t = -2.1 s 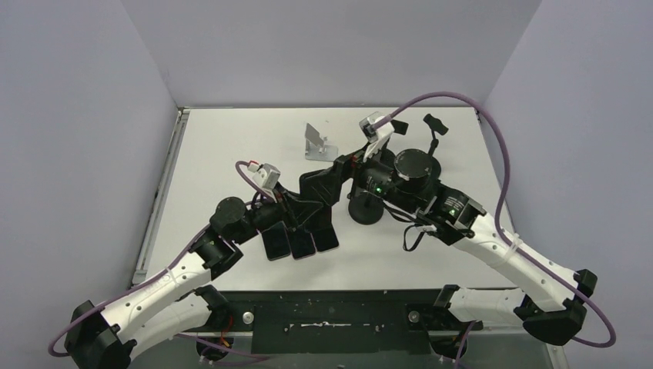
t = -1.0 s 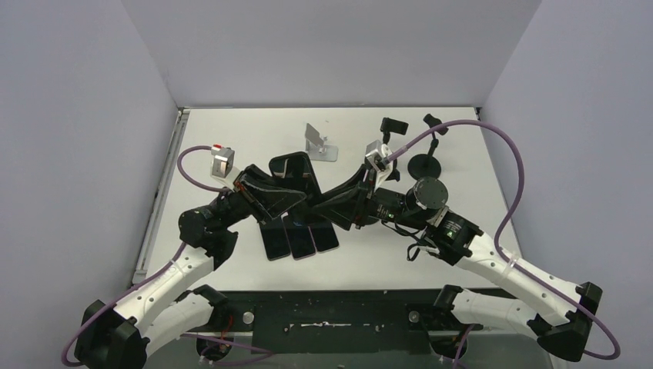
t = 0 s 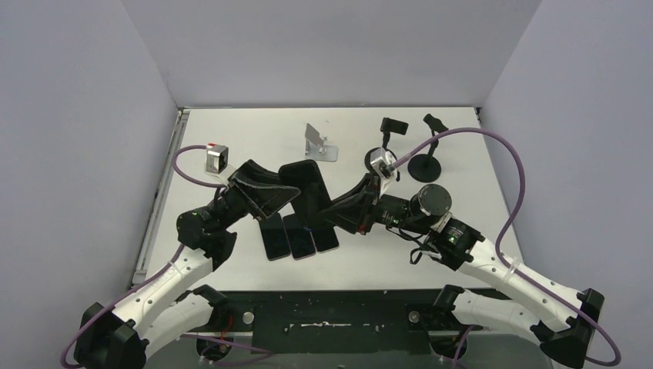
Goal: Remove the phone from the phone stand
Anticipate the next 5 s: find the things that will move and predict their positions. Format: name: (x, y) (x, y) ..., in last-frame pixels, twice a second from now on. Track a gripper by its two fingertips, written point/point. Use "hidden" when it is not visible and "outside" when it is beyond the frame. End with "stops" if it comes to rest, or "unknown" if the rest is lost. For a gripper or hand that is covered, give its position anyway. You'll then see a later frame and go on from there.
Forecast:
black smartphone: (307, 194) (312, 192) (315, 194) (284, 212) (252, 231) (244, 240) (247, 240) (248, 240) (251, 236) (255, 233) (259, 226)
robot's left gripper: (303, 181)/(300, 187) (305, 180)/(304, 183) (308, 183)/(308, 183) (289, 173)/(290, 173) (245, 213)/(247, 212) (240, 232)/(241, 231) (245, 230)/(246, 230) (245, 230)/(246, 229) (248, 225)/(249, 224) (252, 223)/(253, 223) (257, 218)/(258, 217)
robot's right gripper: (319, 212)/(320, 209) (324, 209)/(325, 206) (320, 217)/(326, 195) (331, 206)/(349, 180) (328, 217)/(344, 191) (325, 220)/(340, 193) (321, 218)/(336, 192) stops

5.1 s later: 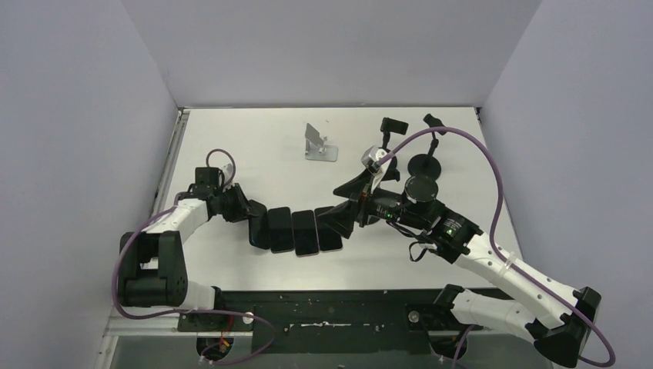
robot's left gripper: (257, 217)/(259, 216) (259, 216)/(263, 214) (257, 213)/(264, 209) (240, 207)/(249, 203) (241, 207)/(251, 203) (247, 214)/(257, 209) (251, 219)/(261, 213) (237, 221)/(251, 214) (235, 169)/(254, 165) (250, 176)/(269, 175) (258, 179)/(276, 178)
robot's right gripper: (318, 218)/(332, 192) (317, 218)/(331, 193) (320, 219)/(334, 194) (321, 220)/(336, 195) (321, 220)/(336, 196) (320, 220)/(335, 196) (319, 221)/(334, 197) (324, 211)/(344, 191) (379, 162)/(411, 161) (392, 175)/(410, 176) (396, 173)/(401, 173)

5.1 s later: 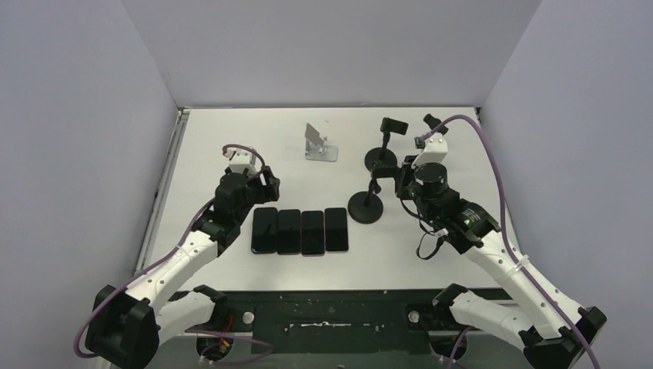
black round-base phone stand: (368, 198) (368, 195) (355, 185) (353, 169) (354, 152) (352, 155) stops
robot's left gripper: (259, 179)/(277, 179) (261, 180)/(280, 180) (262, 180)/(280, 180) (261, 180)/(280, 180) (261, 180)/(280, 180) (261, 180)/(280, 180) (261, 179)/(280, 180) (262, 179)/(281, 179) (263, 179)/(282, 179) (257, 196)/(278, 194) (233, 200)/(260, 183)
robot's right gripper: (397, 173)/(398, 173) (389, 163)/(390, 163) (378, 149)/(379, 149) (374, 129)/(376, 129) (374, 116)/(375, 116) (372, 120)/(373, 120) (371, 122)/(381, 121) (370, 125)/(387, 124) (371, 156)/(392, 151) (332, 226)/(350, 221) (334, 187)/(364, 188)

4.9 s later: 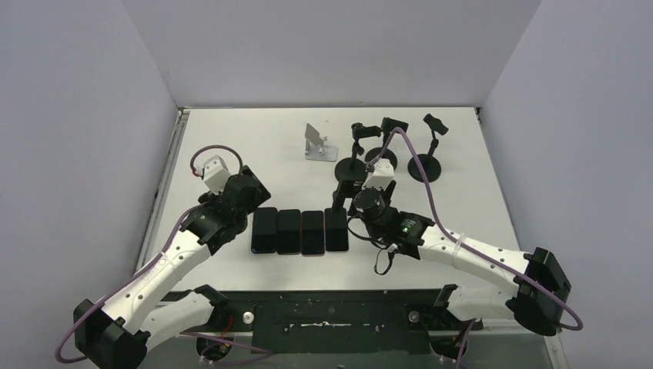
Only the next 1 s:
robot's left gripper: (234, 204)/(260, 187) (234, 152)/(268, 147) (209, 108)/(247, 99)
robot's right gripper: (334, 193)/(363, 194) (348, 127)/(387, 126) (398, 110)/(441, 112)

